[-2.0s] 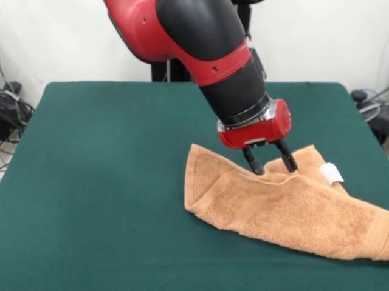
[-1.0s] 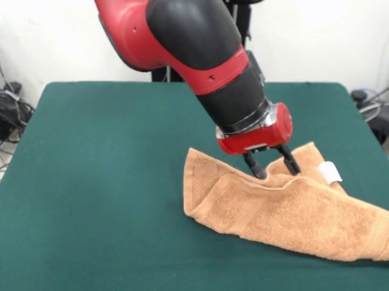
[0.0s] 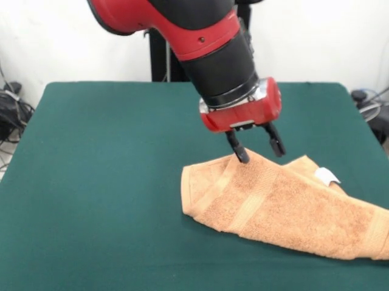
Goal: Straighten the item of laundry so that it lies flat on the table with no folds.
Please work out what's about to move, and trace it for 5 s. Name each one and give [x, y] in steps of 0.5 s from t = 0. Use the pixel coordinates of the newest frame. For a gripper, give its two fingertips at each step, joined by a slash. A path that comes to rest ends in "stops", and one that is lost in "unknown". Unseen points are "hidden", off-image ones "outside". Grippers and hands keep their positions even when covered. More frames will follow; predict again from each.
gripper: [280, 155]/[253, 161] [293, 161]/[265, 167] [270, 164]/[243, 166] [276, 154]/[250, 149] [276, 179]/[249, 170] [277, 226]/[246, 215] [280, 232]/[248, 221] [308, 242]/[274, 231] [330, 255]/[297, 244] [350, 262]/[318, 251] [342, 264]/[313, 253]

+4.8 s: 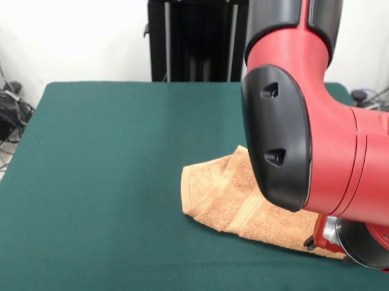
orange towel: [284, 205] [284, 205] [284, 205] [284, 205] [284, 205] [284, 205] [283, 202] [284, 203] [284, 203] [287, 200] [292, 196]
gripper: [350, 264]/[320, 254] [322, 261]/[295, 250] [306, 255]/[281, 244] [300, 263]/[275, 252] [295, 264]/[270, 253] [270, 256]/[246, 243] [245, 220]/[222, 209] [244, 213]/[221, 204] [248, 211]/[226, 204] [256, 203]/[233, 197] [259, 191]/[237, 187]

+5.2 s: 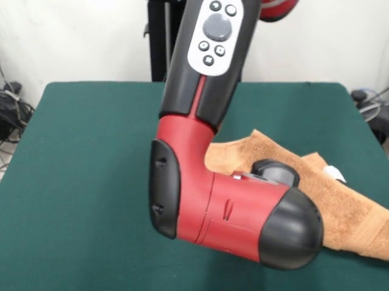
orange towel: [294, 194] [297, 191] [298, 190] [298, 190] [299, 190] [299, 191] [300, 192] [301, 192] [304, 191] [307, 189] [311, 188]
gripper: [260, 185]/[238, 181] [260, 173]/[240, 169] [255, 162]/[235, 158] [249, 151]/[229, 147] [252, 150]/[232, 146] [251, 156]/[231, 152] [257, 159]/[236, 156] [260, 159]/[240, 156] [264, 156]/[244, 153] [266, 152]/[247, 149] [271, 148]/[252, 145]

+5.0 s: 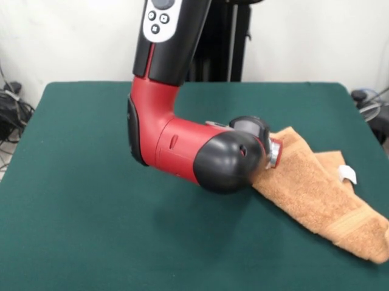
orange towel: [311, 187] [314, 184] [317, 180] [317, 174] [318, 170] [318, 168] [318, 165] [321, 161] [322, 159] stops
gripper: [271, 148]/[252, 145] [277, 144]/[258, 140] [285, 139]/[267, 135] [294, 133]/[277, 128] [301, 131]/[284, 125] [303, 130]/[287, 124] [310, 129]/[295, 122] [321, 128]/[307, 120] [330, 129]/[318, 120] [333, 128]/[321, 119] [327, 124]/[312, 116]

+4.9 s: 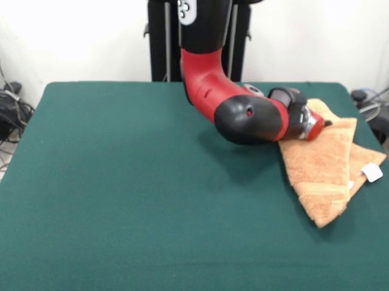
gripper: [329, 125]/[314, 117] [322, 118]/[305, 111] [315, 102]/[298, 94] [322, 98]/[305, 88] [333, 101]/[316, 91] [353, 107]/[335, 98] [384, 106]/[364, 97] outside/[377, 111] [376, 147]/[356, 136] [336, 163]/[317, 150] [327, 145]/[310, 130]

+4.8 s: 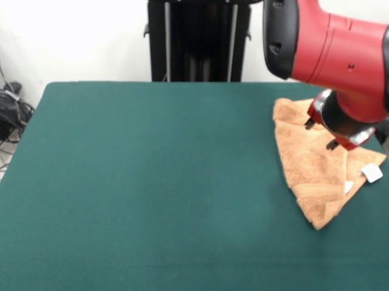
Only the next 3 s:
gripper: [327, 147]/[309, 132] [329, 142]/[312, 127] [325, 138]/[308, 123] [323, 127]/[308, 112] [312, 121]/[298, 106] [308, 143]/[294, 129] [307, 146]/[293, 132]

